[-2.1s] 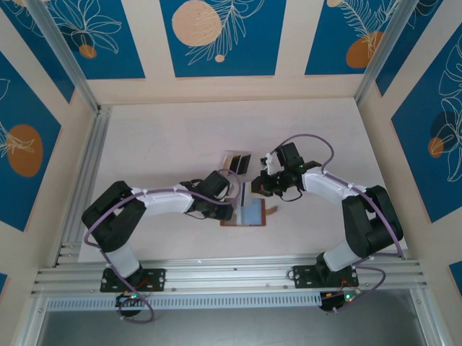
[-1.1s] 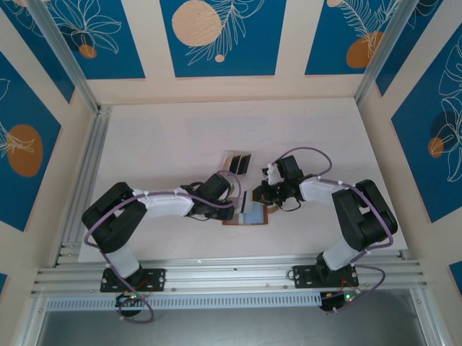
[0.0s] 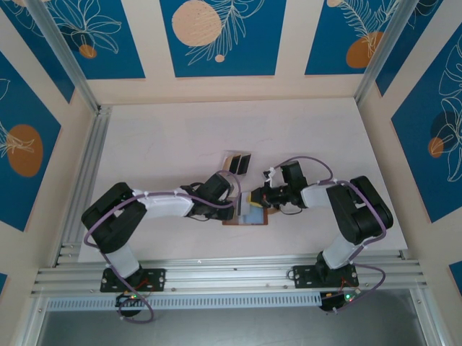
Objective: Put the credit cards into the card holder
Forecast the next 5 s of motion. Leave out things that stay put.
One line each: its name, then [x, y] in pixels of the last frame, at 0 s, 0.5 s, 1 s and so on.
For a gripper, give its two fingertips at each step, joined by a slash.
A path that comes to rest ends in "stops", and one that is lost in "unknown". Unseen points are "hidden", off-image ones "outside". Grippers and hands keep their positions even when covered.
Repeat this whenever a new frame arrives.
white card with black stripe: [243, 204] [242, 209] [239, 210] [235, 211] stops
robot's left gripper: [229, 215]/[231, 215] [229, 215]/[231, 215] [229, 215]/[231, 215] [224, 215]/[228, 216] [219, 210]/[222, 210] [220, 215]/[221, 215] stops
robot's right gripper: [247, 200]/[247, 200] [246, 206]/[247, 206] [243, 207]/[243, 208] [237, 206]/[240, 208] [234, 205]/[241, 208] [241, 206]/[246, 207] [246, 208]/[247, 208] [241, 210]/[242, 210] [238, 211]/[242, 212] [243, 201]/[251, 200] [244, 206]/[253, 204]

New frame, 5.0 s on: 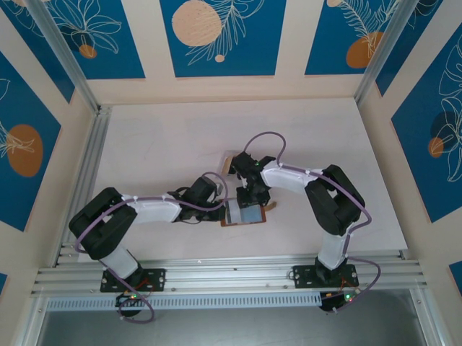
robot's right gripper: [244, 206]/[253, 204] [245, 206]/[245, 206] [230, 207]/[239, 205] [244, 196]/[253, 195] [249, 199]/[257, 198] [252, 199]/[255, 198] [250, 201]/[251, 200] [250, 200]/[257, 198] [252, 202]/[256, 201] [250, 202]/[250, 202] [244, 202]/[244, 202]

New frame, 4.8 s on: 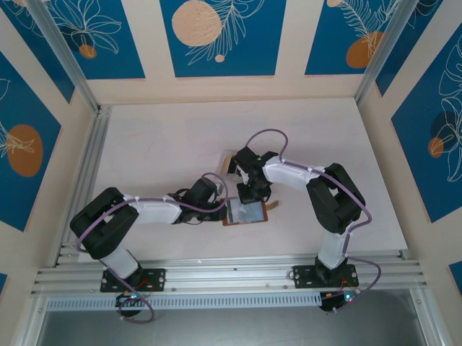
robot's right gripper: [247, 202]/[247, 202] [234, 204]/[236, 204] [224, 203]/[233, 204] [234, 199]/[243, 201] [238, 204]/[250, 203] [240, 206]/[241, 205] [224, 204]/[234, 203] [234, 199]/[243, 198] [245, 199]/[253, 198] [248, 201]/[251, 200] [248, 202]/[249, 202]

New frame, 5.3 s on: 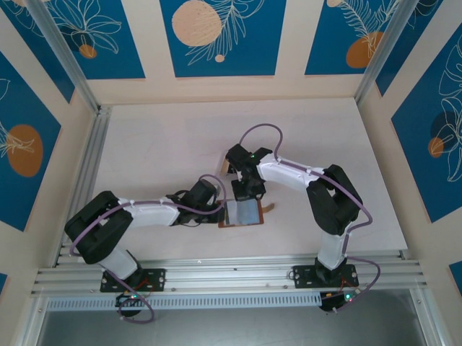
brown leather card holder: [240, 213] [239, 213] [233, 214] [229, 216] stops
robot's left gripper: [220, 216]/[223, 216] [220, 216]/[223, 216] [209, 219]/[215, 219] [196, 220]/[210, 221] [202, 219]/[215, 220] stops
robot's right gripper: [244, 199]/[244, 199] [226, 202]/[232, 202] [220, 202]/[229, 203] [216, 203]/[226, 204] [226, 186]/[237, 188] [244, 162]/[254, 163] [246, 162]/[250, 162] [248, 162]/[248, 162] [246, 159]/[246, 159] [246, 161]/[248, 161] [246, 161]/[249, 162]

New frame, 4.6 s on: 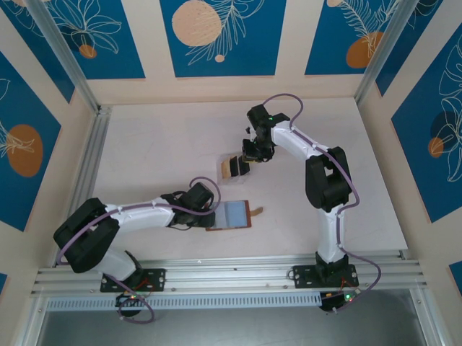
black credit card: [244, 165] [243, 165] [243, 165] [243, 165] [242, 165] [242, 165] [241, 165] [239, 167] [233, 181] [226, 197] [228, 202]
robot's right gripper: [246, 161]/[249, 161] [246, 161]/[249, 162] [246, 163]/[249, 163] [244, 163]/[249, 163] [243, 163]/[247, 163] [242, 161]/[245, 161] [242, 162]/[243, 162] [244, 147]/[244, 147] [237, 200]/[238, 200] [228, 196]/[228, 196] [229, 202]/[230, 202]

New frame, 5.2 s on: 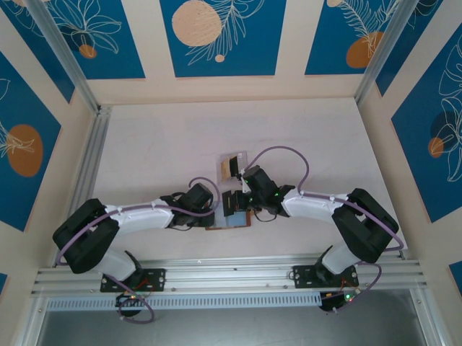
brown leather card holder: [228, 215] [228, 215] [228, 216] [228, 216] [228, 216] [228, 216] [228, 216] [228, 216] [230, 218] [231, 220] [233, 223]
black credit card: [228, 203] [229, 205] [230, 208] [229, 211] [228, 214] [228, 215] [225, 215] [220, 214] [222, 217] [223, 220] [224, 223]
robot's right gripper: [230, 203]/[231, 203] [232, 205]/[232, 205] [234, 208]/[234, 208] [233, 211]/[234, 211] [233, 213]/[233, 213] [233, 215]/[234, 215] [230, 215]/[230, 215] [222, 215]/[224, 215] [223, 221]/[232, 220] [235, 217]/[235, 217] [235, 218]/[235, 218]

